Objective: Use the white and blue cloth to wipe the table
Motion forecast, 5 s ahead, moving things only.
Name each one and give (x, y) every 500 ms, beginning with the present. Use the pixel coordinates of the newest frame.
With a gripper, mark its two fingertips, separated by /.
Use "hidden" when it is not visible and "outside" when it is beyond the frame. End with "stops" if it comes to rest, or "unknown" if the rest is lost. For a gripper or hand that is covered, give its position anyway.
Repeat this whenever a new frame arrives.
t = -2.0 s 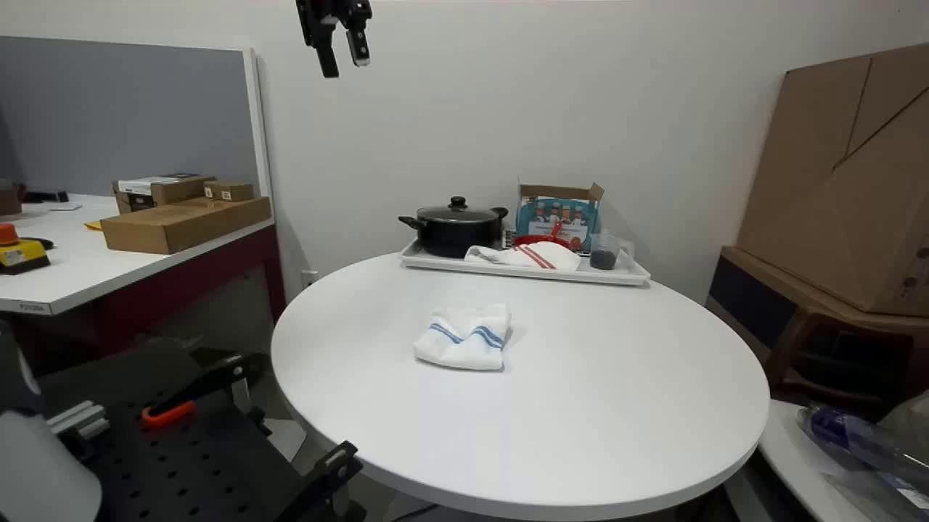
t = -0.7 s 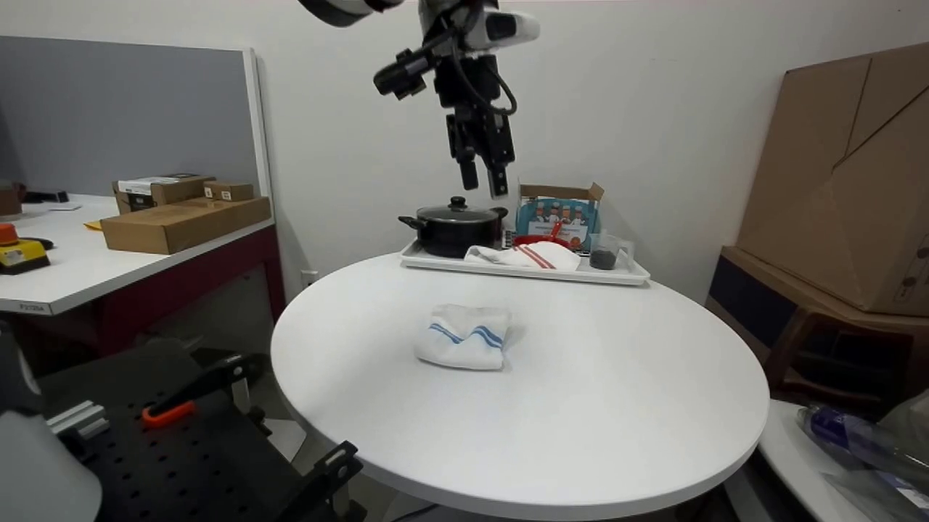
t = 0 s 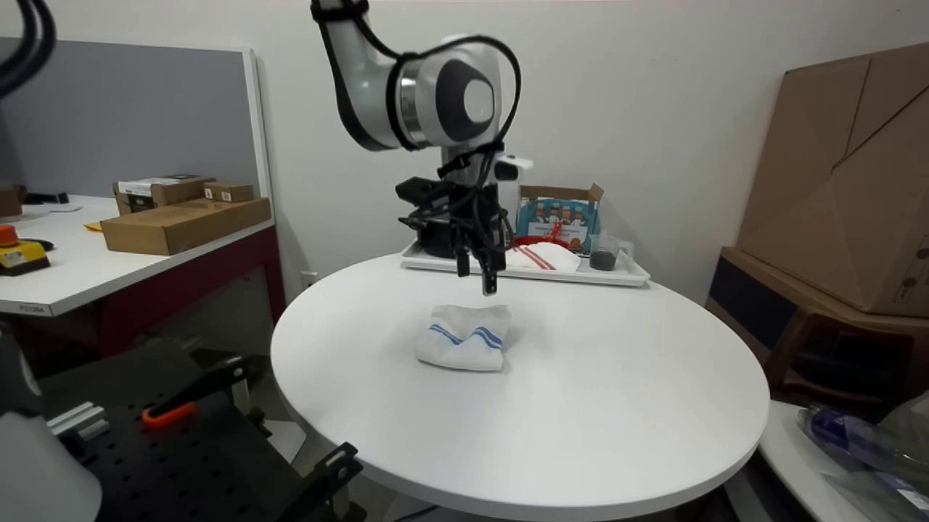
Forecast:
white cloth with blue stripes: (464, 338) (464, 338) (466, 339) (474, 345) (466, 341) (416, 327) (372, 324) (403, 330) (518, 359) (593, 393) (572, 412)
gripper: (490, 293)/(465, 275) (474, 325)/(450, 308) (466, 337)/(452, 326) (466, 341)/(465, 340) (458, 338)/(457, 337) (408, 326)/(408, 325) (357, 322)/(357, 322) (392, 329)/(391, 329) (509, 347)/(508, 346) (596, 379)/(595, 379) (555, 409)/(554, 408)

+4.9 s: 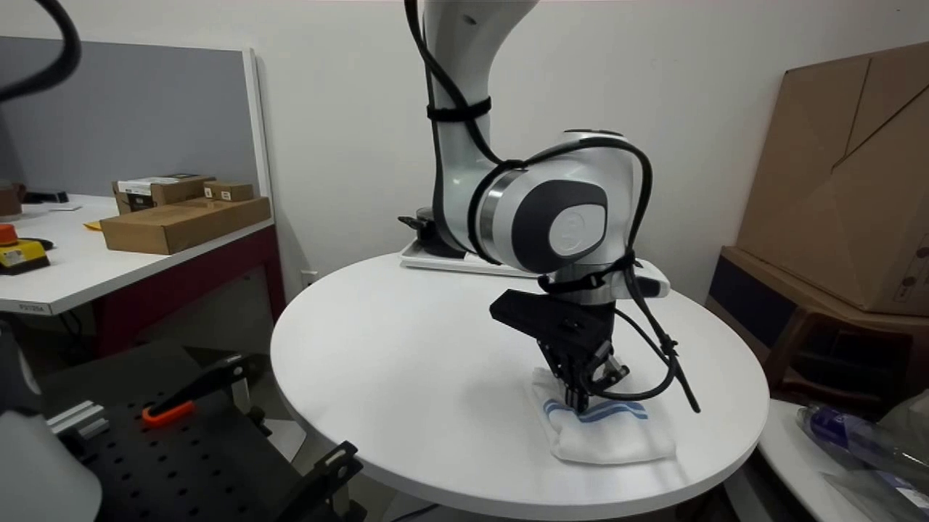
white cloth with blue stripes: (598, 418) (501, 397) (403, 377) (416, 359) (467, 361) (525, 375) (576, 411) (476, 413) (430, 392) (418, 368) (451, 343)
gripper: (577, 409)/(576, 409) (461, 394)/(460, 393) (382, 365)/(381, 365) (405, 346)/(404, 346) (454, 353)/(453, 353) (508, 359)/(507, 358) (572, 382)/(571, 382) (472, 395)/(471, 395) (374, 357)/(373, 357) (408, 355)/(408, 355) (443, 340)/(442, 340)

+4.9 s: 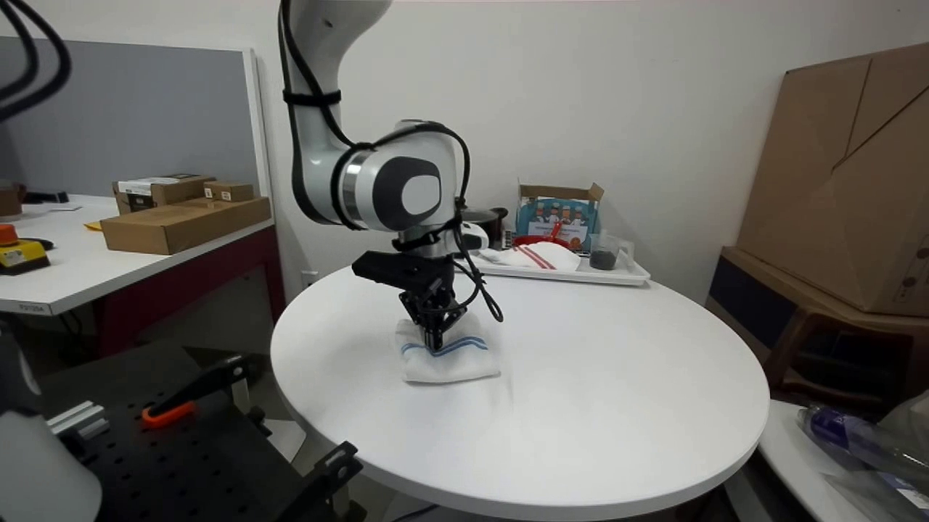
white cloth with blue stripes: (446, 349) (466, 325) (433, 319) (396, 314) (382, 324) (378, 339) (456, 381) (551, 467) (613, 462) (672, 450) (676, 413)
gripper: (435, 347)/(434, 347) (456, 325)/(455, 325) (448, 317)/(447, 317) (400, 313)/(399, 313) (324, 320)/(323, 320) (369, 337)/(368, 337) (445, 379)/(444, 378) (530, 454)/(529, 453) (595, 453)/(594, 453) (650, 434)/(648, 434) (687, 418)/(686, 417)

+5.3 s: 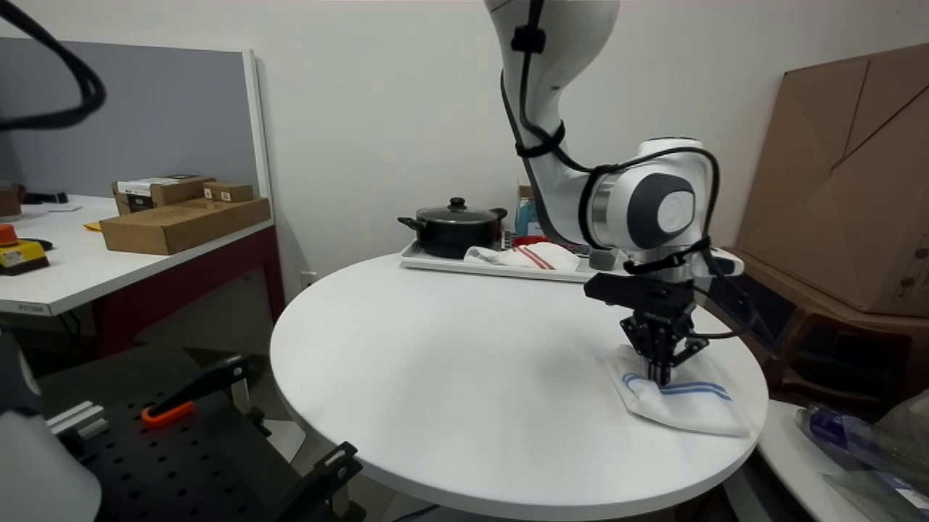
white cloth with blue stripes: (676, 391) (577, 342) (499, 325) (440, 336) (380, 348) (415, 363) (483, 379) (538, 380) (508, 347) (441, 322) (366, 326)
gripper: (662, 386)/(661, 385) (559, 326)/(558, 326) (481, 312)/(480, 312) (402, 316)/(401, 316) (353, 340)/(352, 340) (417, 371)/(416, 370) (490, 381)/(489, 380) (528, 368)/(527, 368) (499, 340)/(499, 340) (434, 319)/(433, 318) (362, 324)/(362, 324)

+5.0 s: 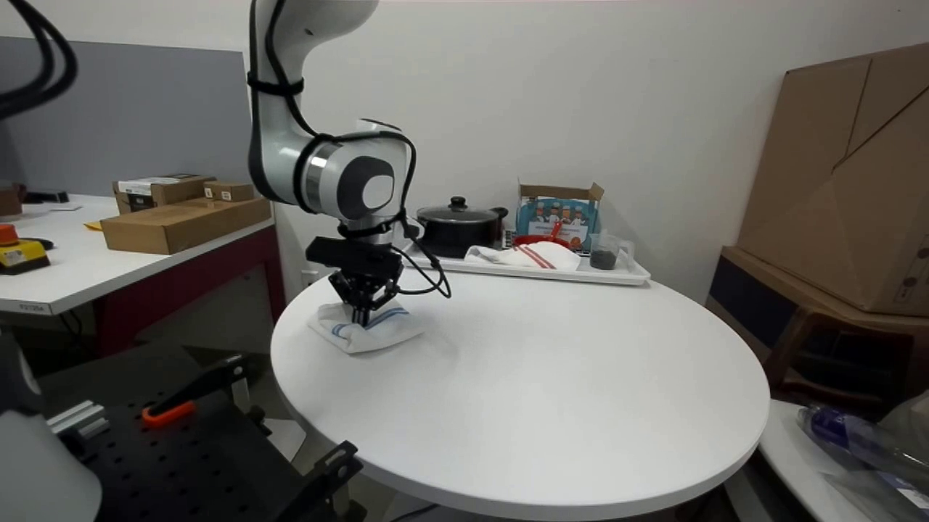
white cloth with blue stripes: (366, 326) (384, 359) (484, 402) (579, 433) (648, 444) (638, 401) (618, 360) (533, 331) (447, 303) (349, 304) (325, 324)
gripper: (362, 324)/(362, 324) (374, 354)/(373, 354) (475, 389)/(474, 389) (574, 405)/(573, 405) (658, 436)/(656, 435) (665, 416)/(664, 416) (609, 351)/(608, 351) (521, 308)/(520, 308) (447, 298)/(446, 297) (346, 304)/(346, 303) (316, 321)/(315, 321)

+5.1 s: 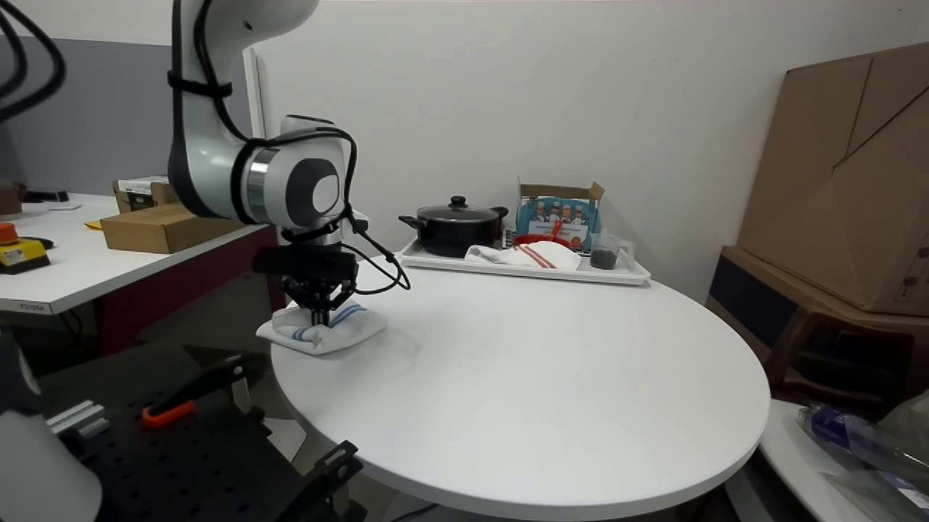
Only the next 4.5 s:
white cloth with blue stripes: (322, 326) (403, 358) (485, 391) (564, 418) (611, 383) (560, 353) (459, 324) (405, 318) (384, 315) (388, 315)
gripper: (322, 325)/(321, 325) (395, 358)/(394, 358) (449, 394)/(448, 394) (562, 392)/(561, 392) (625, 354)/(624, 354) (553, 334)/(553, 334) (448, 320)/(448, 320) (379, 313)/(374, 312) (435, 309)/(405, 302) (486, 265)/(440, 256)

